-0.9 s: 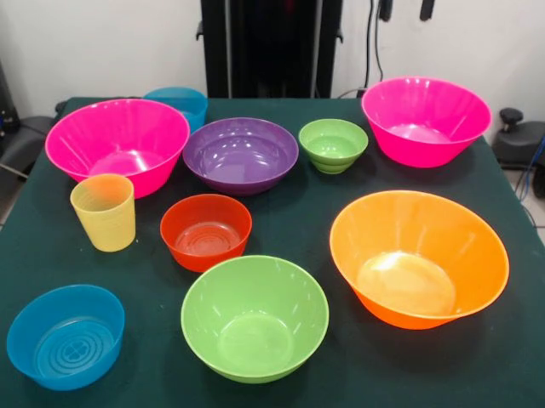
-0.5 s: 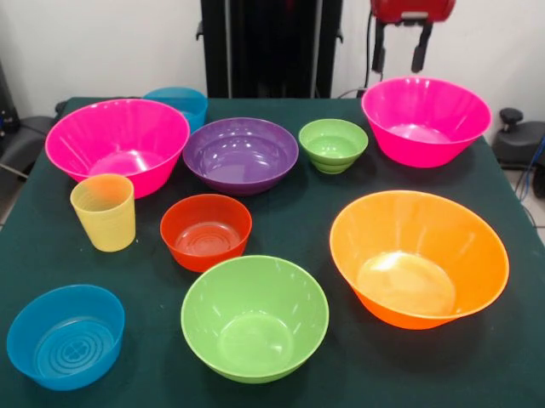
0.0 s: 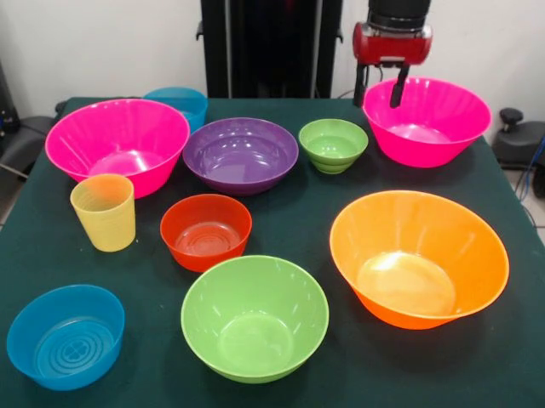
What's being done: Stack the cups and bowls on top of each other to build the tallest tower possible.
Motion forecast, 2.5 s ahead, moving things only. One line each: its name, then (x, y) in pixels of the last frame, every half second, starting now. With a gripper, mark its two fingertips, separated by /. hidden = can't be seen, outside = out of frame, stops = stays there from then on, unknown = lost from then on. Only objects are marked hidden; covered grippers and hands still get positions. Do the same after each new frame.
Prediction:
large pink bowl: (426, 122) (423, 121) (418, 117) (419, 115) (422, 124) (425, 139)
gripper: (381, 123)/(356, 123) (379, 134)/(353, 133) (379, 151)/(353, 150) (381, 155)/(354, 154) (395, 121)/(365, 120) (400, 100)/(370, 98)

